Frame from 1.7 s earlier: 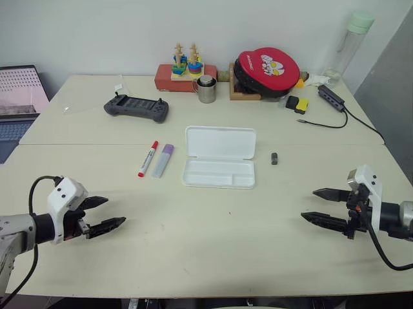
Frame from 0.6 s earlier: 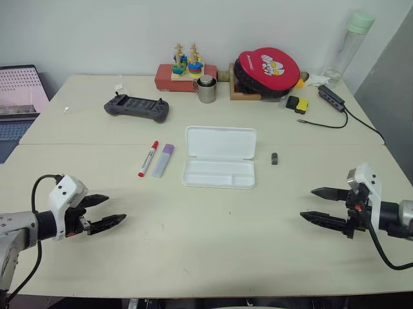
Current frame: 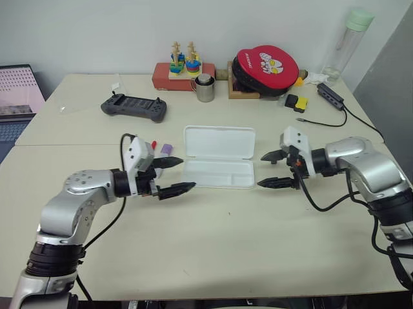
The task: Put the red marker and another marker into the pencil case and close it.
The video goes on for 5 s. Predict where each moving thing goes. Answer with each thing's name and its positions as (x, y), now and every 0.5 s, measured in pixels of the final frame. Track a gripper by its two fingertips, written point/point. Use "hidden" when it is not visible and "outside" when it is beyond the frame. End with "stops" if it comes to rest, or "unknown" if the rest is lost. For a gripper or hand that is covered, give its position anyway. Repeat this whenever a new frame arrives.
white plastic pencil case: (219, 158) (222, 157) (224, 157) (224, 161) (224, 172) (224, 175) stops
red and white marker: (148, 159) hidden hidden hidden (148, 159) (148, 159) (148, 159) (144, 158) (141, 155) (201, 152) (218, 176)
left gripper: (184, 160)/(196, 183) (188, 160)/(201, 184) (193, 160)/(205, 184) (184, 163)/(198, 187) (165, 168)/(179, 192) (152, 157)/(170, 174) (136, 156)/(157, 165) (133, 164)/(147, 167) (136, 162)/(142, 164) (185, 154)/(188, 161) (203, 173)/(205, 180)
right gripper: (261, 159)/(257, 183) (253, 169)/(250, 186) (246, 180)/(244, 188) (244, 189)/(243, 194) (248, 199)/(248, 205) (237, 175)/(237, 195) (227, 134)/(220, 164) (224, 118)/(214, 148) (226, 118)/(216, 149) (261, 121)/(250, 151) (272, 134)/(260, 165)

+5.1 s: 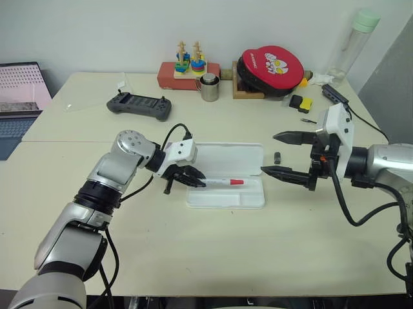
purple highlighter: (163, 161) (163, 161) (163, 161) (164, 160) (165, 158) (164, 156) (200, 156) (216, 169) (211, 191) (211, 197) (212, 198)
left gripper: (205, 178)/(206, 185) (212, 174)/(212, 184) (204, 126)/(215, 148) (173, 145)/(190, 155) (160, 153)/(176, 158) (159, 156)/(170, 158) (197, 152)/(203, 162) (214, 163)/(217, 177) (212, 185)/(213, 198) (214, 187)/(214, 205) (237, 155)/(245, 180)
right gripper: (273, 136)/(261, 168) (270, 150)/(259, 181) (266, 143)/(254, 174) (247, 124)/(235, 155) (240, 119)/(228, 150) (240, 122)/(228, 153) (260, 121)/(248, 152) (270, 130)/(259, 161) (269, 148)/(259, 179) (266, 155)/(257, 187) (279, 150)/(267, 163)

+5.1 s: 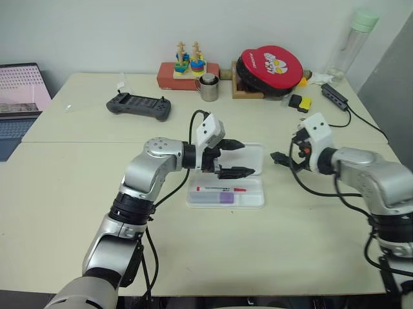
small dark gray eraser: (275, 158) (279, 158) (279, 157) (283, 145) (261, 185) (256, 194) (247, 201) stops
left gripper: (245, 145)/(255, 171) (250, 127)/(267, 151) (254, 124)/(270, 149) (232, 130)/(244, 155) (207, 153)/(210, 183) (211, 160)/(214, 190) (214, 160)/(217, 190) (200, 152)/(208, 178) (185, 144)/(198, 166) (176, 140)/(191, 160) (176, 142)/(192, 163)
right gripper: (284, 147)/(270, 155) (284, 153)/(268, 159) (282, 156)/(275, 160) (286, 144)/(282, 148) (264, 183)/(262, 188) (260, 189)/(258, 197) (255, 185)/(255, 202) (249, 175)/(249, 187) (244, 165)/(243, 173) (233, 154)/(232, 156) (233, 145)/(232, 148)

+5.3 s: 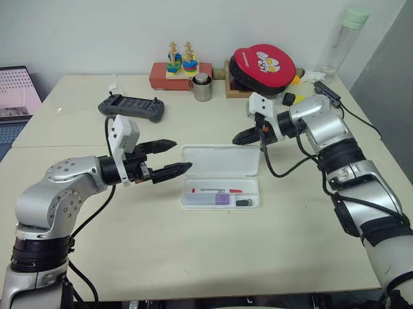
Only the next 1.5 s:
white plastic pencil case: (221, 177) (222, 190) stops
left gripper: (177, 144)/(192, 164) (177, 147)/(191, 168) (164, 142)/(181, 157) (151, 136)/(172, 146)
right gripper: (234, 140)/(232, 142) (233, 175)/(232, 178) (257, 165)/(252, 172) (281, 146)/(271, 158)

